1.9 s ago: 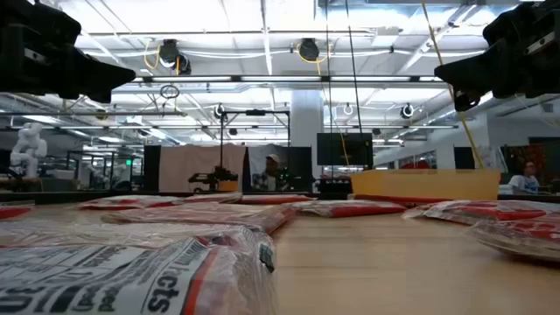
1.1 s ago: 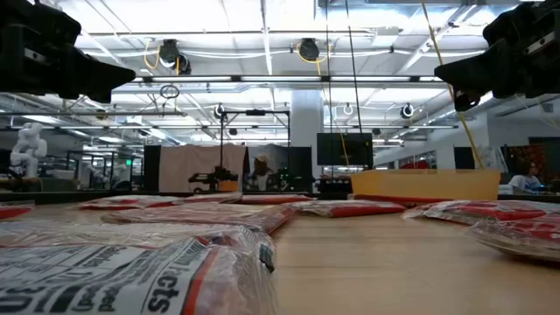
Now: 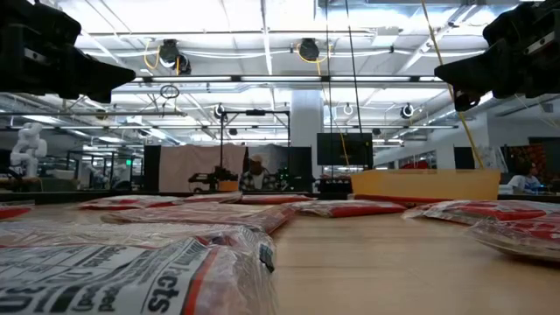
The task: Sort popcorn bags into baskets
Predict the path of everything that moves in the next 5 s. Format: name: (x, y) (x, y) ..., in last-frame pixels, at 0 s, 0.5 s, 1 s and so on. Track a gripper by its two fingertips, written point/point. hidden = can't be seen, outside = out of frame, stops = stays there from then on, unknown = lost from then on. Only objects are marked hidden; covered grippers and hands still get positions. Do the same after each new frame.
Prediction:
robot's left gripper: (133, 77)/(133, 77) (133, 77)/(133, 77) (133, 77)/(133, 77) (133, 77)/(133, 77) (133, 77)/(133, 77) (133, 77)/(133, 77) (134, 69)/(134, 68) (129, 22)/(128, 22) outside (171, 4)/(170, 3) (174, 85)/(156, 67)

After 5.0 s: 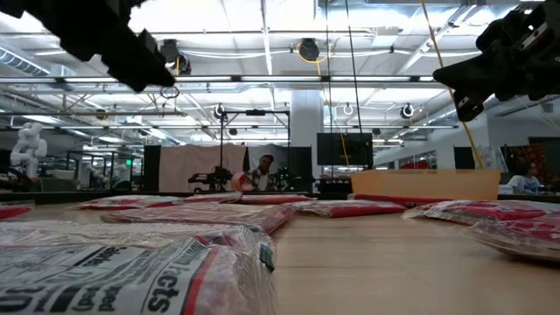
red popcorn bag: (207, 215) (219, 214) (231, 213) (249, 210) (294, 201) (313, 206) (313, 212) (317, 214) (322, 218) (327, 174) (327, 164)
robot's left gripper: (174, 85)/(156, 67) (125, 192)/(93, 162) (136, 235)/(129, 204) (179, 234)/(179, 233) (229, 173)/(229, 173) (241, 163)/(241, 163) (233, 174)/(234, 171) (236, 217)/(233, 213) (256, 208)/(255, 208) (271, 120)/(271, 120) (272, 109)/(272, 109)
robot's right gripper: (437, 91)/(437, 91) (437, 94)/(437, 94) (437, 101)/(437, 101) (430, 95)/(430, 95) (424, 126)/(424, 127) (388, 146)/(387, 164) (365, 160)/(366, 185) (365, 159)/(363, 182) (360, 148)/(358, 172) (348, 116)/(347, 143) (342, 148)/(343, 165)

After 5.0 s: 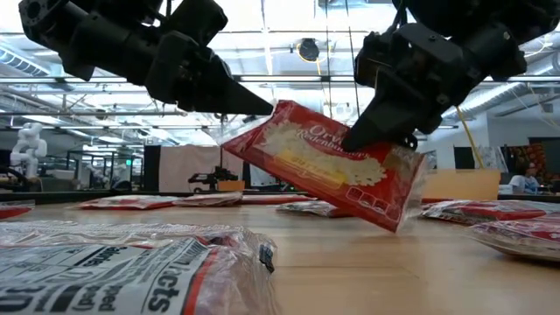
red popcorn bag: (327, 164) (332, 160) (376, 94) (345, 37) (317, 11) (297, 26) (287, 61) (287, 64) (324, 94) (379, 114) (399, 126)
robot's left gripper: (272, 109)/(272, 109) (268, 104)/(271, 98) (243, 92)/(249, 74) (252, 77)/(258, 56) (286, 50)/(292, 19) (289, 32)/(289, 30) (277, 77)/(277, 75) (279, 84)/(279, 81) (273, 102)/(280, 89) (265, 109)/(272, 89) (267, 111)/(275, 96)
robot's right gripper: (342, 148)/(343, 165) (350, 136)/(350, 139) (393, 72)/(393, 73) outside outside (316, 21)/(317, 26) (335, 41)/(336, 72) (305, 57)/(308, 72) (337, 84)/(337, 85) (388, 104)/(388, 105) (412, 114)/(413, 114)

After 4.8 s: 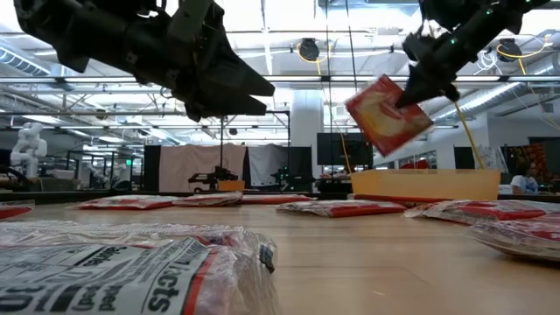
red popcorn bag: (388, 116) (414, 142) (428, 157) (434, 166) (441, 171) (442, 171) (442, 172) (442, 173) (442, 174) (432, 178) (430, 180)
robot's left gripper: (267, 109)/(274, 92) (266, 111)/(274, 94) (260, 114)/(265, 98) (259, 115)/(263, 98) (259, 114)/(263, 97) (258, 114)/(263, 96) (258, 114)/(263, 97) (257, 118)/(261, 102) (257, 119)/(262, 102) (259, 121)/(265, 106) (260, 123)/(267, 108)
robot's right gripper: (398, 108)/(399, 108) (421, 129)/(422, 129) (436, 147)/(437, 147) (440, 160)/(441, 160) (446, 161)/(446, 161) (445, 161)/(447, 161) (445, 163)/(448, 163) (444, 163)/(447, 162) (442, 163)/(449, 161) (439, 163)/(449, 159) (423, 165)/(433, 164)

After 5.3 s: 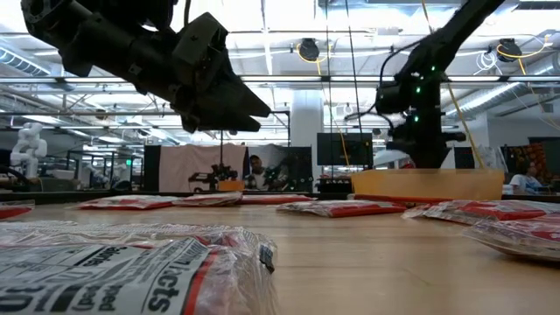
red popcorn bag: (208, 199) (208, 199) (208, 199) (208, 199) (208, 199) (208, 199) (208, 199) (209, 199) (213, 198) (231, 189) (242, 172)
robot's left gripper: (260, 126)/(269, 113) (258, 130)/(267, 118) (253, 137)/(261, 126) (253, 137)/(261, 124) (254, 137)/(263, 126) (235, 157)/(249, 151) (212, 165)/(229, 158) (182, 188)/(193, 203) (204, 206)/(207, 215) (222, 181)/(222, 181) (212, 144)/(212, 144)
robot's right gripper: (427, 183)/(433, 182) (448, 192)/(450, 190) (429, 173)/(432, 172) (431, 195)/(434, 194) (434, 191)/(436, 190) (367, 127)/(369, 128) (354, 112)/(354, 114) (322, 122)/(322, 124) (321, 128)/(320, 131) (316, 131)/(317, 134) (291, 109)/(293, 117)

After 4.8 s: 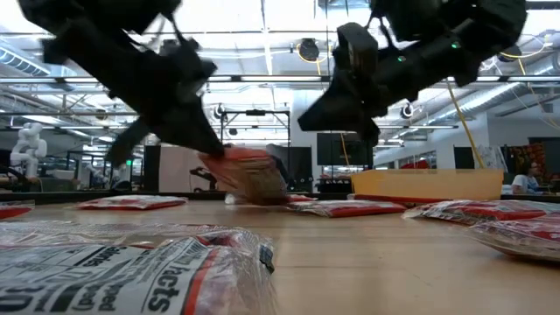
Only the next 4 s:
red popcorn bag: (248, 176) (240, 157) (242, 123) (249, 130) (272, 122) (316, 100) (332, 102) (346, 92) (345, 92)
red popcorn bag: (343, 208) (351, 209) (355, 210) stops
robot's left gripper: (224, 152)/(224, 152) (209, 123)/(208, 124) (224, 61)/(224, 61) (227, 68)/(227, 68) (219, 61)/(220, 68) (214, 58)/(212, 68) (253, 27)/(245, 72) (294, 60)/(287, 92) (299, 74)/(298, 79)
robot's right gripper: (298, 125)/(300, 128) (290, 101)/(294, 125) (293, 83)/(292, 98) (244, 116)/(257, 119) (264, 101)/(266, 102) (312, 84)/(312, 85) (324, 76)/(324, 78) (332, 71)/(331, 73) (328, 71)/(326, 91)

